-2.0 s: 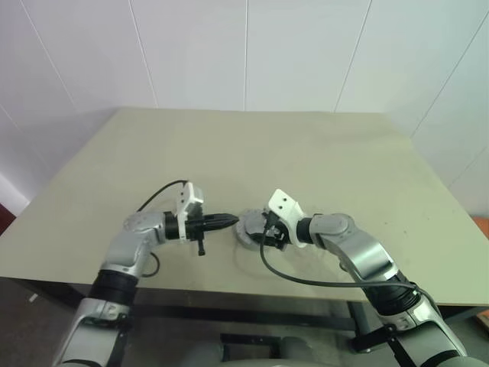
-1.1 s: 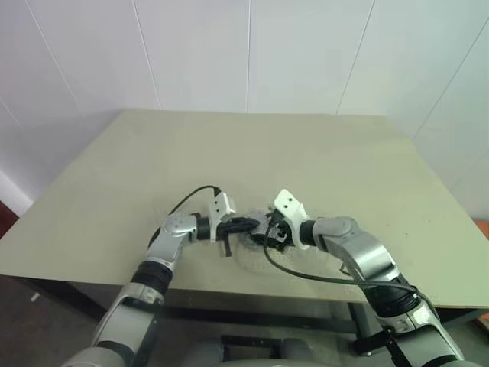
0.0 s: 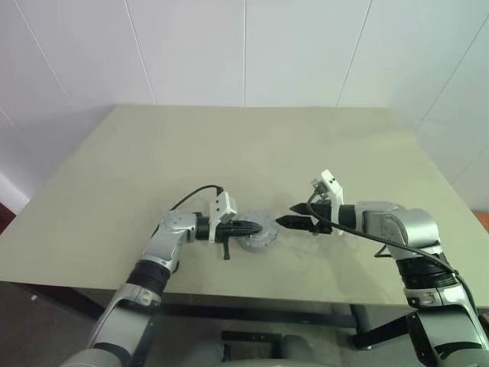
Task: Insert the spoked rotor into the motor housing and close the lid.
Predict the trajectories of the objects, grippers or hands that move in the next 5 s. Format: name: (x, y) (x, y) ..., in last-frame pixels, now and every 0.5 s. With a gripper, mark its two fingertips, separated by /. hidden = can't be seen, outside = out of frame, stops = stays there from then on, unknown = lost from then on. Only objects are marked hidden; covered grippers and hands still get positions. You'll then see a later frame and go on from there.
left gripper: (263, 227)/(261, 229) (264, 229)/(263, 231) (263, 197)/(261, 200) (246, 179)/(245, 182) (242, 175)/(240, 178) (240, 176)/(238, 179) (240, 177)/(239, 180) (241, 178)/(240, 181) (242, 179)/(241, 182) stops
right gripper: (275, 220)/(289, 208) (267, 215)/(283, 200) (267, 213)/(284, 197) (246, 218)/(260, 197) (243, 234)/(257, 210) (242, 237)/(258, 213) (245, 234)/(258, 213) stops

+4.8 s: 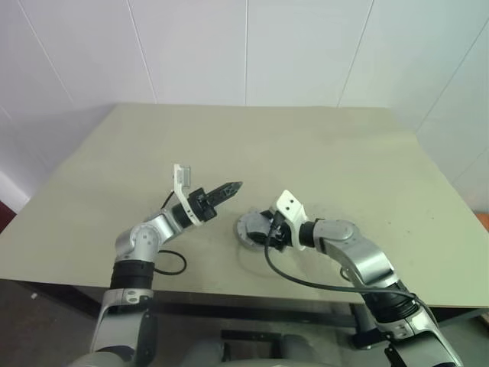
gray round motor lid: (257, 229) (259, 229) (261, 231) (261, 227) (264, 227) (266, 227) (269, 226) (271, 226) (272, 226) (274, 226) (278, 228)
round metal motor housing: (257, 232) (259, 231) (260, 231) (262, 229) (264, 230) (266, 230) (269, 230) (270, 229) (272, 229) (274, 229) (277, 231)
left gripper: (243, 182)/(241, 185) (244, 183)/(242, 185) (244, 182)/(243, 185) (247, 184)/(245, 187) (248, 184)/(247, 187) (248, 184)/(247, 187) (248, 184)/(247, 187) (247, 188)/(245, 191) (244, 198)/(243, 201) (240, 205)/(239, 208) (241, 206)/(239, 209)
right gripper: (246, 234)/(260, 213) (248, 233)/(262, 213) (251, 239)/(264, 218) (250, 232)/(264, 213) (252, 231)/(266, 213) (255, 231)/(269, 212) (258, 231)/(272, 211) (260, 231)/(273, 211) (262, 231)/(275, 211) (264, 232)/(277, 212) (268, 233)/(280, 213)

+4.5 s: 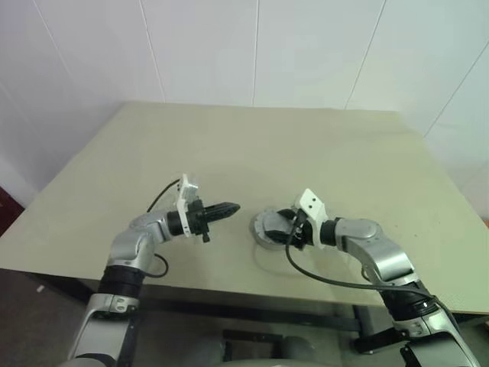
gray round motor lid: (274, 226) (278, 228) (281, 230) stops
round metal motor housing: (274, 229) (277, 231) (281, 232) stops
left gripper: (240, 205)/(239, 208) (241, 206)/(239, 209) (241, 208)/(240, 211) (242, 209)/(241, 211) (262, 222)/(261, 225) (275, 227)/(274, 229) (294, 218)/(292, 221) (297, 223)/(295, 225) (294, 227)/(293, 229) stops
right gripper: (264, 232)/(277, 212) (268, 233)/(280, 213) (271, 234)/(283, 214) (273, 236)/(284, 215) (272, 236)/(284, 215) (275, 235)/(287, 215) (274, 235)/(286, 215) (272, 236)/(284, 215) (277, 235)/(287, 218) (288, 233)/(295, 225) (300, 231)/(303, 231)

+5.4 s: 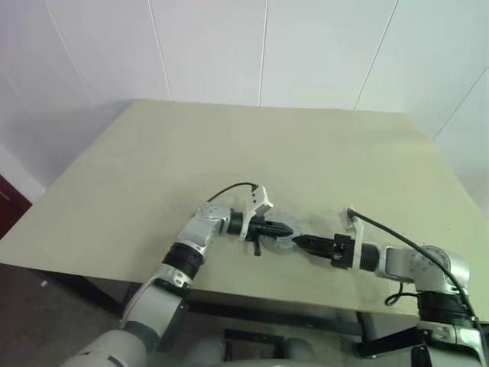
gray round motor lid: (280, 230) (275, 229) (276, 229) (272, 229) (265, 227) (260, 207) (255, 182) (245, 175) (240, 177) stops
round metal motor housing: (280, 233) (275, 232) (275, 232) (272, 232) (265, 230) (260, 211) (255, 186) (245, 179) (240, 181) stops
left gripper: (293, 231)/(292, 233) (290, 232)/(288, 234) (277, 214)/(276, 216) (272, 216)/(270, 218) (273, 213)/(272, 216) (244, 202)/(243, 205) (215, 188)/(213, 194) (218, 172)/(219, 188) (225, 170)/(225, 190) (228, 174)/(228, 190) (228, 177)/(228, 188)
right gripper: (291, 239)/(295, 240) (280, 236)/(283, 240) (279, 238)/(283, 242) (276, 230)/(285, 242) (272, 235)/(279, 244) (267, 216)/(271, 224) (260, 191)/(263, 201) (250, 184)/(254, 194) (244, 185)/(248, 196) stops

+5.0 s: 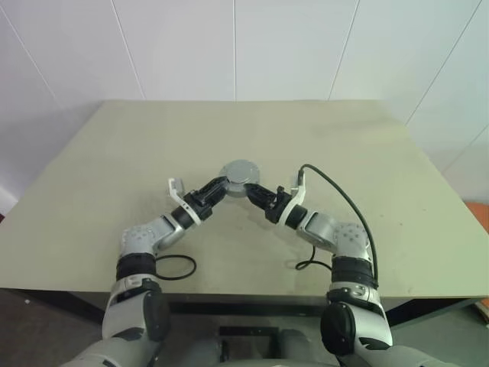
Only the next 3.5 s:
gray round motor lid: (240, 176) (235, 180) (234, 181) (226, 178) (190, 177) (145, 182) (130, 189) (141, 191)
round metal motor housing: (240, 180) (235, 183) (234, 184) (226, 182) (191, 180) (147, 185) (132, 192) (142, 194)
left gripper: (228, 177)/(228, 188) (231, 177)/(228, 190) (233, 176)/(229, 191) (224, 172)/(222, 188) (189, 169)/(190, 184) (145, 172)/(151, 186) (131, 181)/(144, 188) (153, 196)/(172, 193)
right gripper: (244, 184)/(248, 195) (239, 188)/(242, 197) (236, 186)/(240, 198) (229, 186)/(234, 199) (227, 199)/(221, 203) (239, 203)/(219, 207) (242, 206)/(222, 209) (244, 211)/(225, 214)

